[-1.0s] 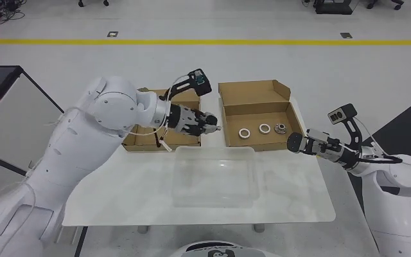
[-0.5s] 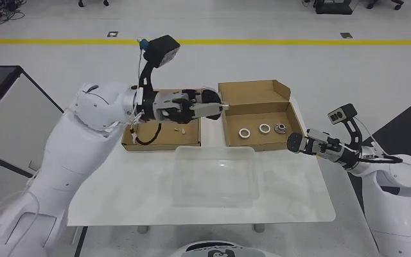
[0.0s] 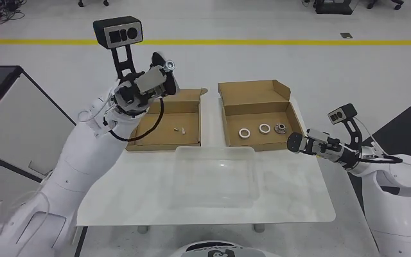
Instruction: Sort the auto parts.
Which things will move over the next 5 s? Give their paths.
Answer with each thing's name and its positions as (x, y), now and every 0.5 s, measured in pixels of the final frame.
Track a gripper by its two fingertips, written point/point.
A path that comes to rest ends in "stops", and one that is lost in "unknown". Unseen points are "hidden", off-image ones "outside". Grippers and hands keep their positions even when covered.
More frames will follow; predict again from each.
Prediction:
small silver bolt: (169, 66) (180, 73) (137, 63) (146, 72) (169, 83) (119, 71) (166, 89) (169, 102) (121, 91) (162, 99) (198, 107)
robot's left gripper: (173, 69)/(171, 69) (182, 74)/(181, 75) (143, 67)/(142, 67) (152, 76)/(151, 77) (180, 87)/(179, 88) (106, 69)/(104, 69) (168, 91)/(166, 91) (172, 104)/(170, 104) (128, 93)/(126, 93) (128, 93)/(126, 93) (208, 111)/(208, 111)

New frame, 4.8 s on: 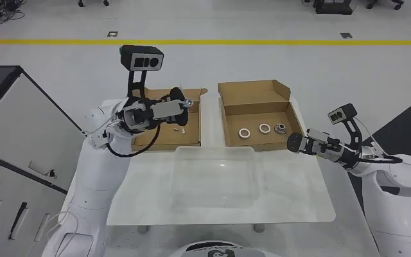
small silver bolt: (187, 103) (215, 113) (197, 114) (171, 112) (157, 119) (150, 124) stops
robot's left gripper: (188, 105)/(187, 105) (215, 115)/(215, 115) (201, 116)/(201, 117) (170, 110)/(171, 111) (156, 121)/(157, 121) (150, 126)/(151, 127) (149, 131)/(149, 131) (149, 133)/(150, 133) (141, 128)/(160, 136) (143, 113)/(168, 124) (176, 100)/(197, 117)

